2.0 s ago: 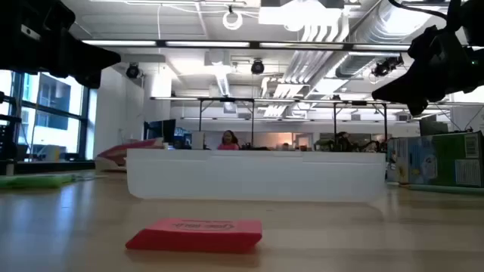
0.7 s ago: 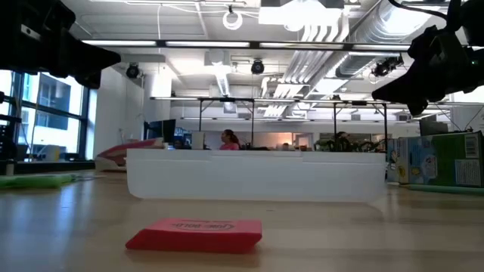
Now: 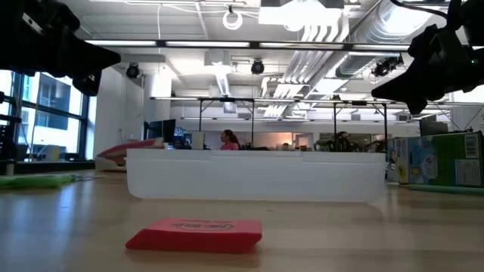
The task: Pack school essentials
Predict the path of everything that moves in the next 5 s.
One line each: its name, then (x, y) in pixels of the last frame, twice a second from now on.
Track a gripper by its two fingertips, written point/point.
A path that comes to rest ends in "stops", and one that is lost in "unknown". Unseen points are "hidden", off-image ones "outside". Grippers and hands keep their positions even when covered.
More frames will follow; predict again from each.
robot's left gripper: (119, 58)/(119, 58) (122, 58)/(122, 58) (123, 56)/(123, 56) (125, 59)/(125, 59) (125, 59)/(125, 59) (125, 59)/(125, 59) (125, 57)/(125, 57) (127, 45)/(127, 45) (127, 38)/(127, 38) stops
robot's right gripper: (372, 94)/(372, 94) (370, 89)/(370, 89) (370, 87)/(370, 87) (369, 56)/(369, 56) (376, 53)/(376, 53) (359, 24)/(359, 24) (353, 22)/(354, 22) (314, 38)/(319, 43) (278, 51)/(283, 57) (264, 83)/(272, 89) (262, 119)/(271, 124)

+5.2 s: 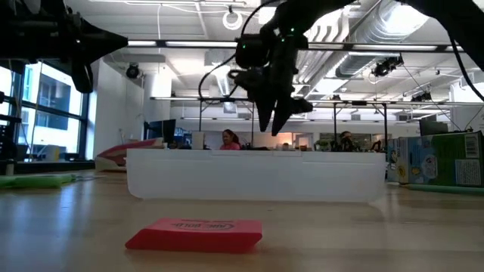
orange pencil with pink eraser cap: hidden hidden hidden hidden hidden hidden hidden hidden hidden (229, 40) (240, 76)
robot's left gripper: (128, 41)/(128, 41) (128, 41)/(128, 41) (128, 44)/(128, 44) (128, 44)/(128, 44) (128, 44)/(128, 44) (128, 44)/(128, 44) (128, 44)/(128, 44) (128, 56)/(128, 53) (129, 62)/(127, 53) (129, 68)/(127, 49) (129, 66)/(126, 48)
robot's right gripper: (263, 134)/(273, 138) (259, 155)/(269, 158) (260, 169)/(270, 171) (264, 176)/(273, 176) (271, 182)/(280, 181) (278, 182)/(281, 182) (284, 172)/(284, 172) (278, 117)/(278, 117) (282, 77)/(282, 77) (299, 57)/(298, 58) (328, 104)/(327, 105)

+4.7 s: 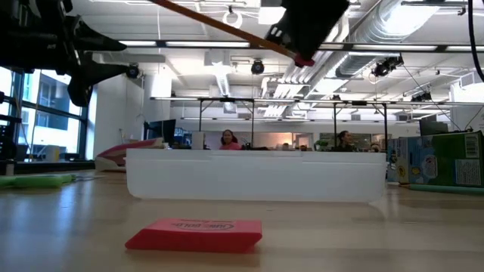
orange pencil with pink eraser cap: (229, 29) (248, 107) (239, 134) (231, 161) (231, 161) (231, 161) (231, 161) (231, 161) (231, 161) hidden hidden
robot's left gripper: (129, 67)/(127, 49) (129, 65)/(126, 47) (129, 65)/(126, 47) (129, 65)/(126, 47) (129, 63)/(126, 45) (124, 30)/(120, 13) (113, 51)/(111, 37) (114, 66)/(113, 53) (113, 70)/(113, 57) (113, 70)/(113, 58) (110, 75)/(110, 63)
robot's right gripper: (308, 62)/(307, 63) (333, 131)/(333, 131) (323, 139)/(322, 139) (325, 137)/(315, 139) (282, 120)/(275, 123) (225, 95)/(224, 97) (198, 64)/(199, 64) (169, 81)/(169, 81) (172, 138)/(172, 138) (183, 155)/(183, 155) (194, 157)/(194, 157)

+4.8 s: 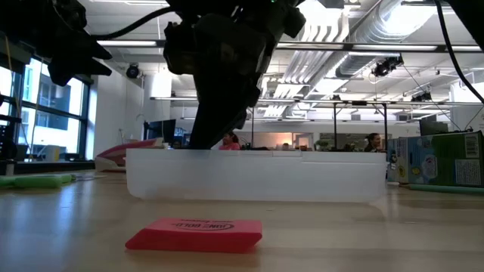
robot's left gripper: (111, 73)/(112, 60) (109, 74)/(108, 60) (111, 57)/(111, 42) (110, 80)/(120, 67) (93, 107)/(104, 100) (50, 133)/(60, 130) outside/(20, 158) (4, 172)/(43, 167) (7, 187)/(41, 185) (3, 200)/(25, 200) (4, 194)/(22, 195)
robot's right gripper: (193, 156)/(193, 156) (195, 135)/(195, 135) (217, 89)/(217, 89) (267, 57)/(267, 57) (306, 47)/(306, 47) stops

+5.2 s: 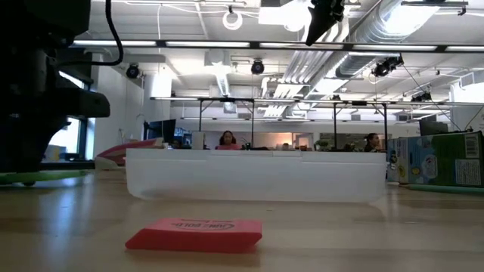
green-handled scissors: (44, 176) (77, 138) (170, 93) (234, 77) (248, 103) (247, 120) hidden hidden hidden hidden hidden
robot's left gripper: (15, 187)/(29, 187) (71, 148)/(82, 145) (173, 86)/(178, 82) (219, 93)/(220, 89) (216, 131)/(213, 127) (204, 158)/(200, 156) (200, 163)/(194, 161) (214, 148)/(208, 143) (227, 123)/(225, 120) (224, 110)/(225, 108) (217, 89)/(219, 87)
robot's right gripper: (307, 47)/(307, 47) (308, 47)/(308, 47) (318, 38)/(318, 38) (328, 39)/(328, 39) (329, 39)/(329, 39) (328, 39)/(328, 39) (333, 40)/(333, 40) (343, 32)/(343, 32) (379, 34)/(379, 34) (437, 37)/(438, 39) outside

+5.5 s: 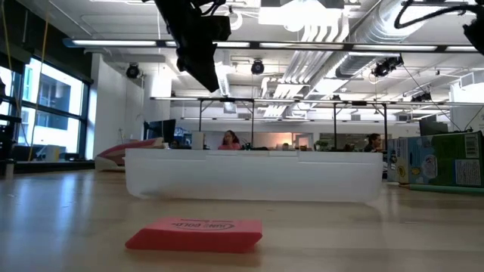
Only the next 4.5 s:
teal pencil with eraser cap: (449, 190) (449, 190) (449, 190) (449, 190) (447, 183) (424, 141) (357, 85) (302, 81) (257, 83) (249, 107)
robot's left gripper: (214, 90)/(217, 88) (217, 88)/(220, 86) (217, 88)/(220, 86) (217, 88)/(220, 86) (209, 92)/(211, 90) (190, 94)/(191, 92) (190, 95)/(190, 93) (166, 99)/(166, 99) stops
robot's right gripper: outside outside outside outside outside outside (411, 92)/(411, 92) (335, 84)/(335, 84) (326, 119)/(325, 120) (319, 148)/(319, 148)

